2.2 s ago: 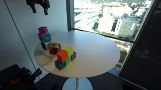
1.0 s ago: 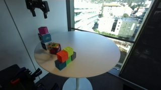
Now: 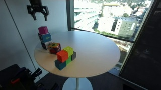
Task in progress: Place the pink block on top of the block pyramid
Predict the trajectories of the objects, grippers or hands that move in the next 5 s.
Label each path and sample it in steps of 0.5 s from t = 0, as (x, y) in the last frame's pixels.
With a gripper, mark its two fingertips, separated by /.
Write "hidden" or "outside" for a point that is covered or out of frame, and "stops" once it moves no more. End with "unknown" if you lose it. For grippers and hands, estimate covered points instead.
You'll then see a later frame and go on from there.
pink block: (43, 31) (43, 31) (43, 31) (43, 31) (43, 31) (43, 31) (43, 30) (43, 30) (43, 29) (43, 27) (45, 27)
gripper: (46, 21)/(36, 21) (47, 22)/(37, 22) (47, 23)/(37, 23) (47, 24)/(38, 24) (48, 25)/(38, 25) (47, 27)/(38, 27) (47, 28)/(38, 28) (46, 30)/(40, 30) (46, 30)/(41, 30) (46, 27)/(41, 27) (48, 27)/(43, 26)

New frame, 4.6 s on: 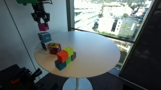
pink block: (44, 27) (45, 27) (47, 27) (49, 28) (52, 29) (54, 30) (55, 31) (55, 31) (57, 32) (59, 34) (61, 36)
gripper: (46, 27)/(41, 27) (48, 27)/(43, 26) (50, 27)/(45, 26) (52, 29)/(47, 28) (56, 31)/(52, 29) (57, 31)/(53, 30) (57, 31)/(53, 30) (57, 32)/(53, 30) (59, 33)/(55, 31) (61, 35)/(57, 33) (63, 37)/(58, 35)

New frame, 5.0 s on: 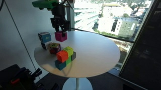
pink block: (61, 36) (62, 37) (62, 38) (62, 39) (64, 42) (64, 45) (64, 46) (65, 47) stops
gripper: (63, 37)/(58, 35) (65, 38)/(59, 36) (64, 38)/(59, 36) (64, 41)/(59, 39) (66, 43)/(61, 41) (67, 46)/(62, 43) (67, 48)/(62, 45) (68, 48)/(63, 46) (68, 49)/(63, 47) (69, 50)/(62, 46) (70, 49)/(61, 44)

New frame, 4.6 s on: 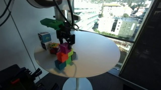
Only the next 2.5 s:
gripper: (69, 49)/(62, 46) (69, 48)/(61, 43) (70, 42)/(61, 38) (70, 36)/(61, 32) (64, 29)/(54, 26) (57, 22)/(47, 20)

